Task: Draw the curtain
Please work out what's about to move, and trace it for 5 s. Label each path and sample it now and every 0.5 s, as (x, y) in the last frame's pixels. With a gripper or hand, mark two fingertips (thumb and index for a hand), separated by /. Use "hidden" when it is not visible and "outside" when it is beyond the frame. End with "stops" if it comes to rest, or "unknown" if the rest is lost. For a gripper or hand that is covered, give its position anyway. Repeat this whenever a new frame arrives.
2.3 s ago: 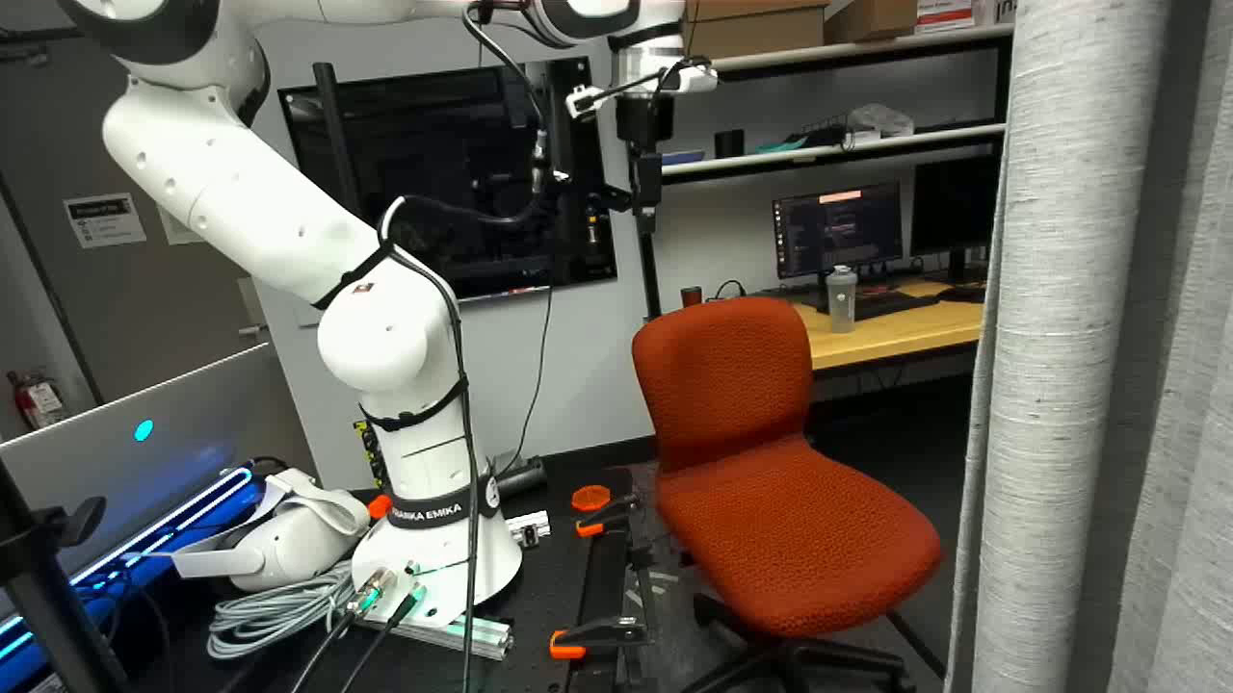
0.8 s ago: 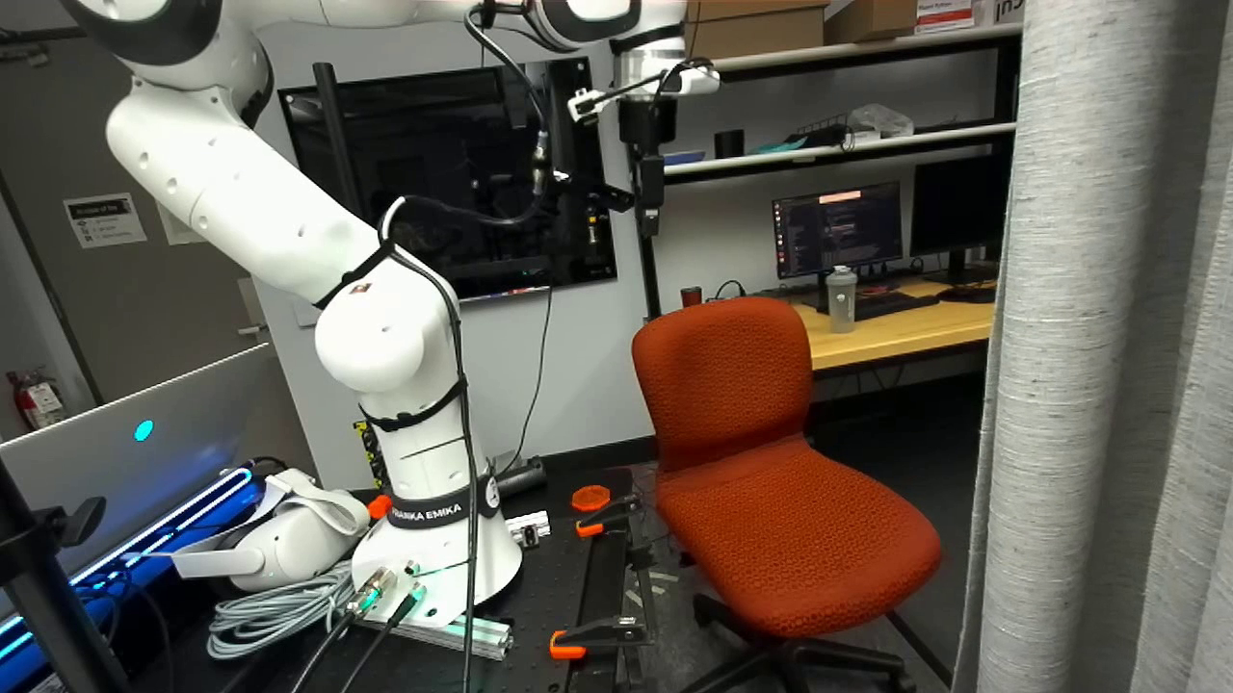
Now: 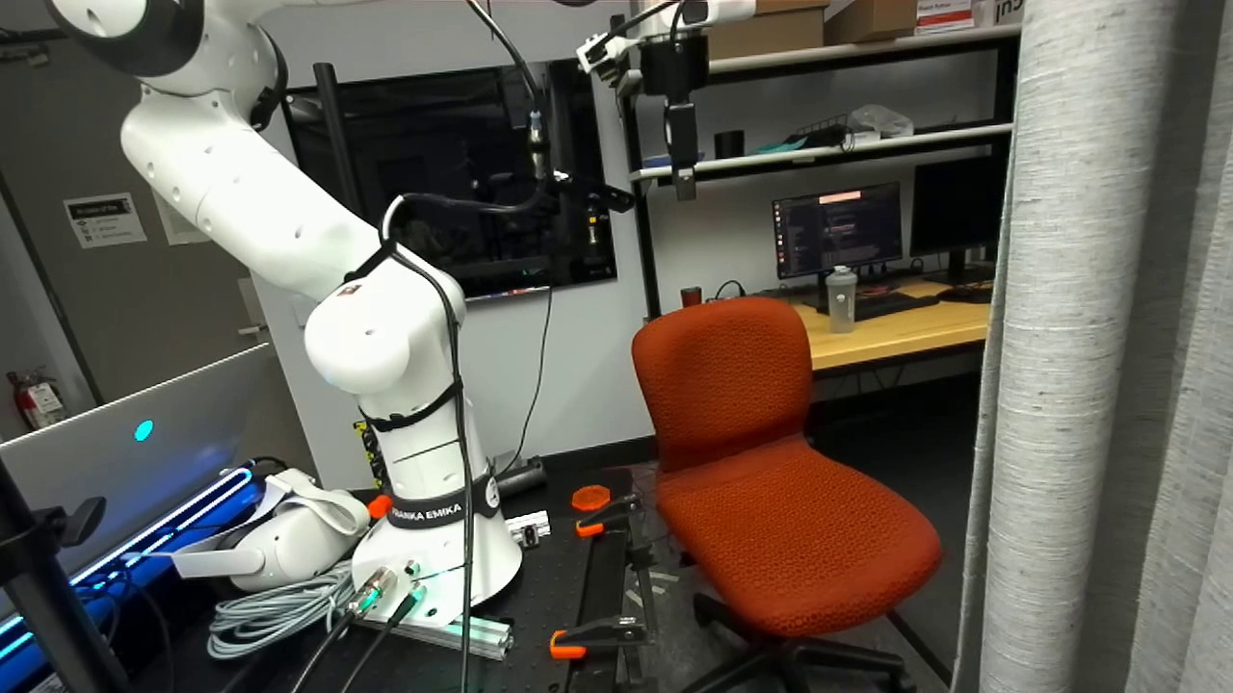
grey curtain: (1110, 356) (1109, 356) (1107, 356) (1106, 356) (1108, 356) (1111, 356) (1114, 357) (1117, 358) (1120, 360) (1129, 361) (1157, 374)
gripper: (687, 198)/(682, 185) (687, 199)/(683, 185) (710, 174)/(712, 160) (763, 67)/(771, 71) outside/(804, 2) outside outside outside outside outside outside

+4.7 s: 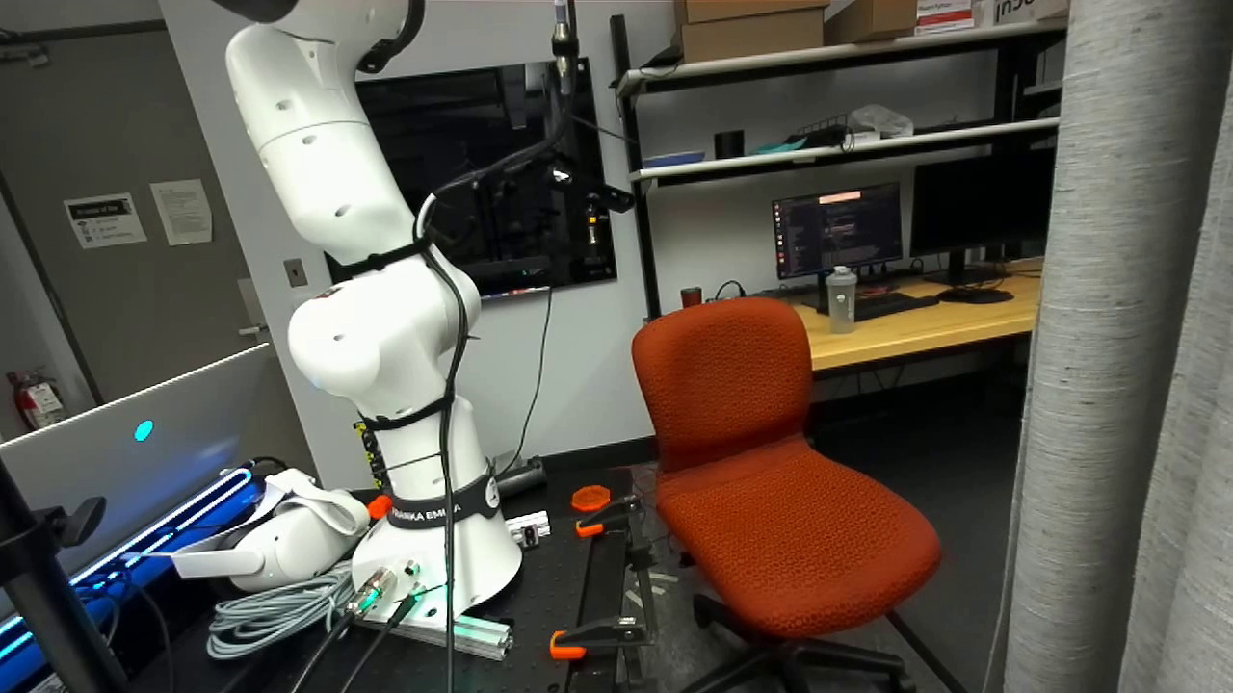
grey curtain: (1133, 362) (1169, 380) (1130, 370) (1085, 357) (1044, 346) (1025, 344) (1009, 343) (1002, 343) stops
white VR controller: hidden hidden hidden hidden (86, 190) (141, 216) (186, 240) (163, 250) (133, 239) (196, 239) (226, 232)
human hand: outside outside outside outside (77, 184)/(137, 171) (135, 211)/(182, 199) (182, 236)/(218, 225) (163, 248)/(194, 236) (135, 239)/(168, 225) (193, 242)/(231, 227) (226, 236)/(254, 222)

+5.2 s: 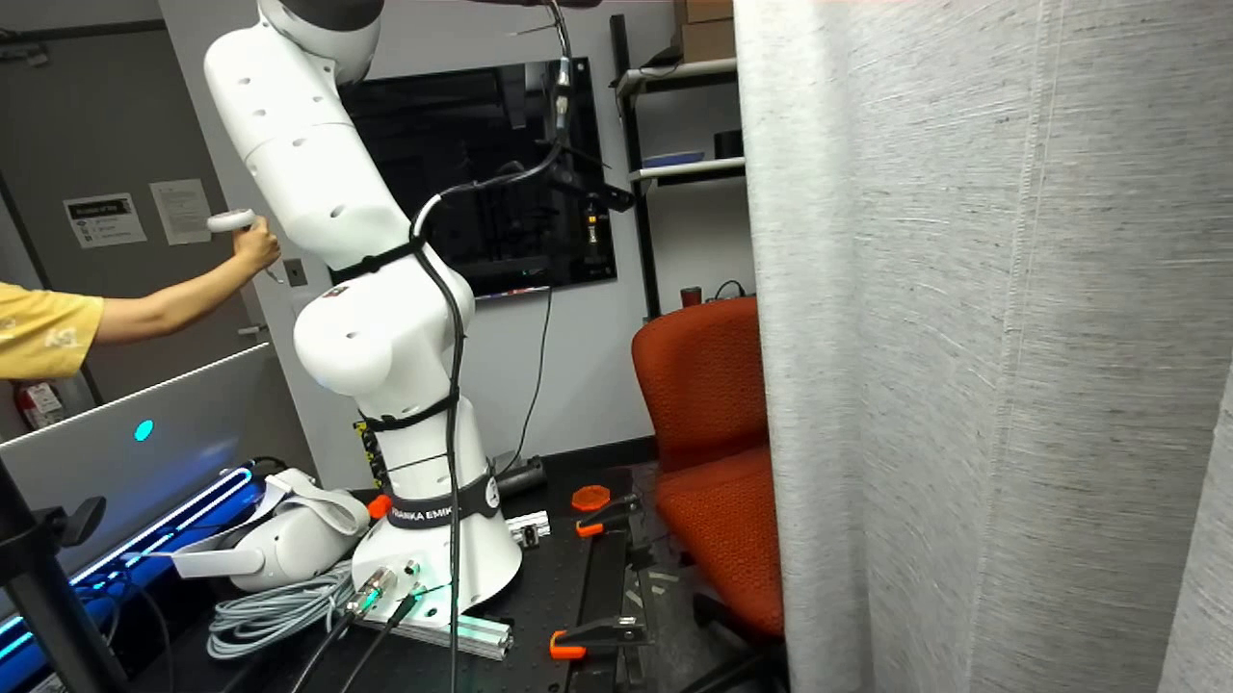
grey curtain: (996, 341) (992, 339) (984, 337) (980, 335) (978, 333) stops
white VR controller: (237, 229) (210, 232) (181, 247) (136, 253) (71, 272) hidden hidden (60, 293) (52, 298) (39, 295) (55, 305)
human hand: (239, 233)/(262, 219) (210, 236)/(233, 225) (181, 253)/(205, 243) (134, 261)/(164, 251) (68, 281)/(112, 263) outside (0, 293)/(8, 275) (52, 296)/(94, 284) (50, 306)/(87, 293) (36, 292)/(72, 289) (54, 300)/(90, 297)

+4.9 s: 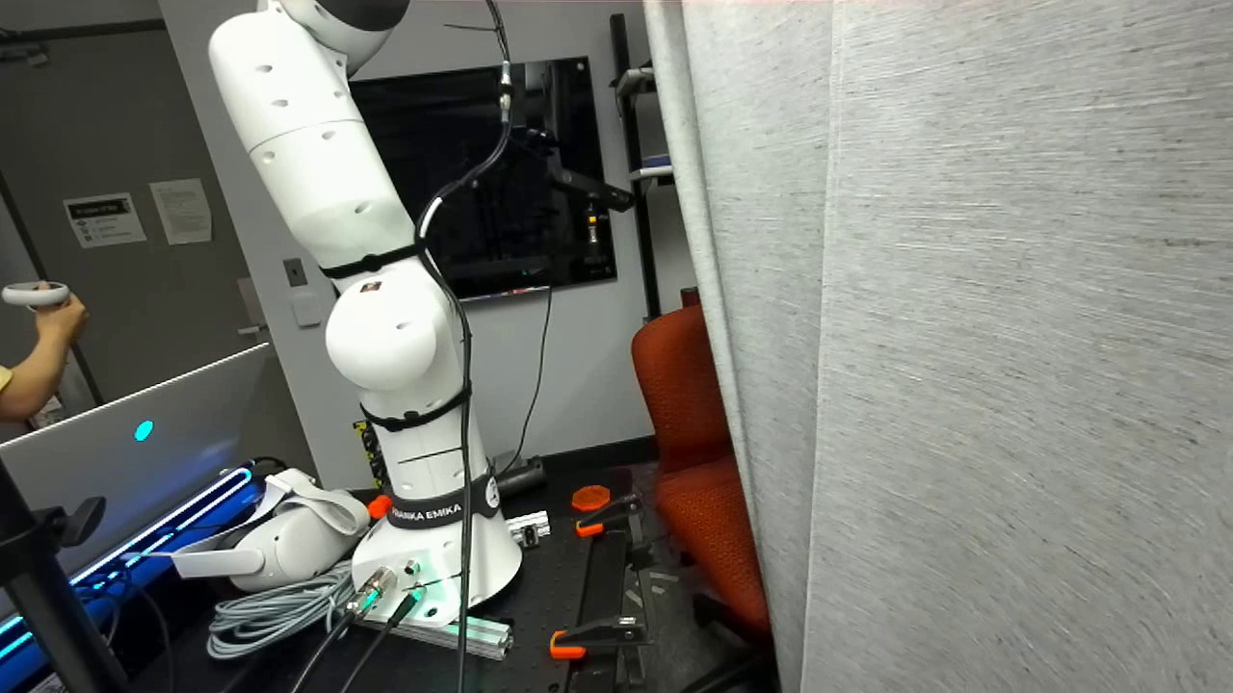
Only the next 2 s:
white VR controller: (40, 302) (93, 312) (96, 310) (56, 313) hidden
human hand: (38, 295)/(75, 295) (93, 314)/(130, 304) (94, 312)/(137, 300) (53, 320)/(102, 305) outside

